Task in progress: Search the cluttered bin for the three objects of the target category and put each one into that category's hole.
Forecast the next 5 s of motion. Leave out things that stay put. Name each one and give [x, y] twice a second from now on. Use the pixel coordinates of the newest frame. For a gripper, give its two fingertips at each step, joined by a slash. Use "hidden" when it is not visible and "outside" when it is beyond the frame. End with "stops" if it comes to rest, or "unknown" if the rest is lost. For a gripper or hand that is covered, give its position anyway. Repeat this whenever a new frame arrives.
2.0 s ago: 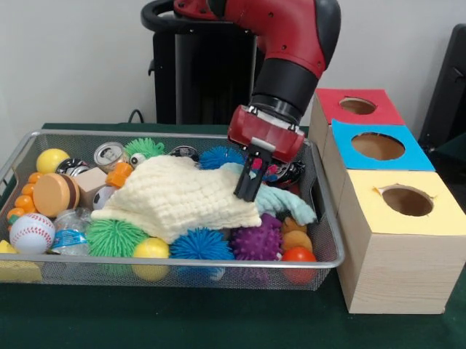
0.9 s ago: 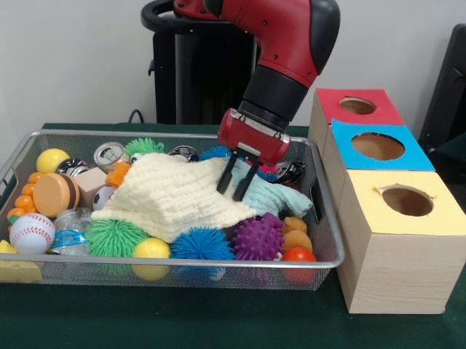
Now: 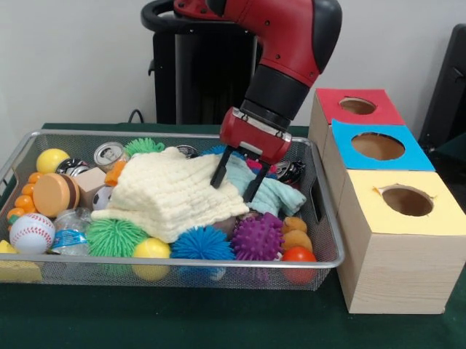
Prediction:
cream cloth: [170, 193] [167, 186] [166, 186] [165, 187] [160, 189] [161, 187] [167, 179] [183, 155] [205, 113] [223, 86] [235, 69]
light blue cloth: [260, 185] [256, 182] [253, 181] [252, 181] [248, 180] [248, 175] [259, 160] [277, 115] [289, 57] [286, 32] [287, 18]
gripper: [239, 196]/[215, 185] [231, 182]/[209, 170] [224, 181]/[203, 168] [212, 178]/[210, 177] [209, 184]/[207, 183] [204, 174]/[202, 174] [220, 155]/[218, 155] [233, 114]/[231, 113] [244, 47]/[242, 47] [243, 12]/[240, 11] outside

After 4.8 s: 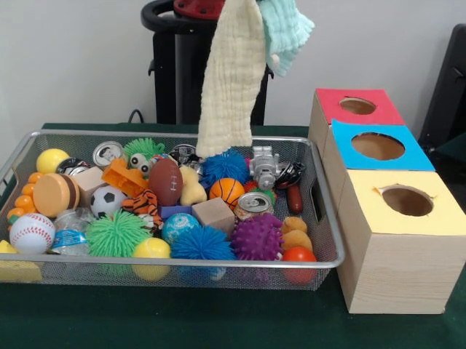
cream cloth: [233, 73] [238, 63] [234, 60] [220, 59] [210, 59] [212, 63] [220, 68] [223, 65] [222, 62] [226, 62] [230, 67]
light blue cloth: [282, 23] [293, 11] [291, 7] [275, 6] [264, 8] [266, 10] [275, 12] [277, 9] [275, 6] [276, 8] [282, 11]

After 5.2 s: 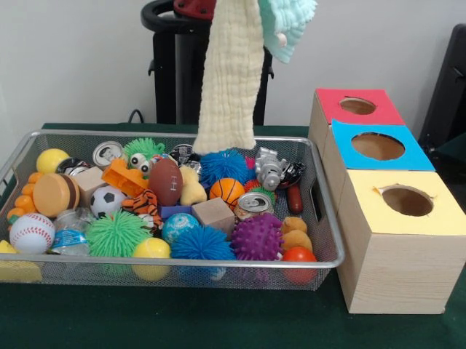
cream cloth: [232, 69] [231, 88] [253, 112] [272, 137] [274, 148] [262, 149] [242, 156] [234, 159] [233, 161] [239, 166] [245, 170]
light blue cloth: [284, 12] [286, 27] [302, 45] [320, 72] [321, 85] [307, 90] [279, 105] [265, 108] [264, 110] [280, 124] [295, 135]
gripper: outside outside [260, 10]/[257, 10] [291, 60]/[289, 59] [302, 72]/[300, 72] [275, 76]/[272, 75] [253, 92]/[250, 92] [238, 95]/[236, 95] [234, 97]/[232, 96] [248, 107]/[246, 107] [266, 115]/[264, 115]

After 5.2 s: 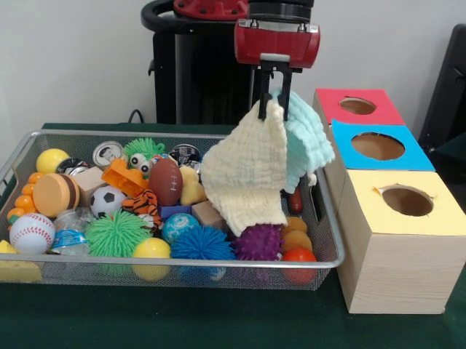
cream cloth: [248, 171] [256, 172] [268, 173] [272, 172] [283, 172] [278, 177] [269, 198] [266, 209] stops
light blue cloth: [301, 138] [317, 142] [336, 145] [341, 144] [352, 144] [354, 150] [346, 179] [341, 195] stops
gripper: [269, 118]/[267, 118] [289, 125]/[286, 125] [309, 128]/[306, 129] [315, 128]/[313, 128] [332, 127]/[329, 127] [333, 127]/[331, 127] [348, 126]/[317, 128] [346, 124]/[315, 126] [314, 98]/[286, 96] [279, 84]/[253, 79] [255, 78]/[229, 70]

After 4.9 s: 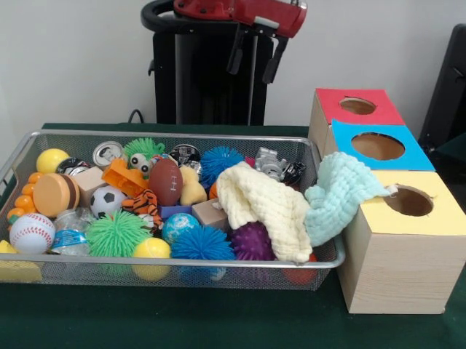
gripper: [260, 79]/[234, 71] [228, 75]/[200, 66] [167, 53]/[137, 41] [143, 37]/[112, 27] [149, 53]/[116, 46] [176, 91]/[143, 87] [183, 129]/[151, 127] [178, 162]/[146, 161] [168, 177]/[137, 175] [162, 174]/[134, 172] [146, 173]/[119, 170]

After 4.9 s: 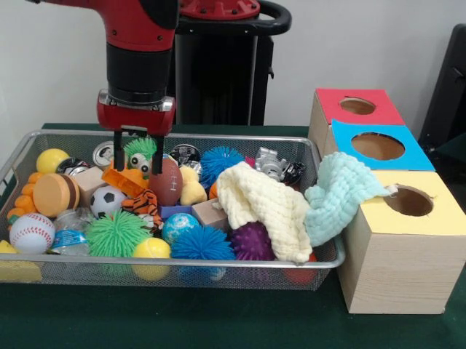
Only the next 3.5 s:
brown toy football: [165, 182] [165, 182] [166, 182] [167, 182] [167, 182] [167, 182] [170, 181] [176, 178]
yellow plush toy: [191, 187] [191, 187] [191, 187] [192, 186] [192, 186] [192, 186] [194, 186] [199, 182]
gripper: [153, 172]/[125, 170] [147, 175]/[120, 173] [157, 173]/[130, 172] [162, 153]/[136, 153] [165, 146]/[140, 146] [171, 179]/[144, 181] [184, 187]/[158, 190] [195, 183]/[170, 186]

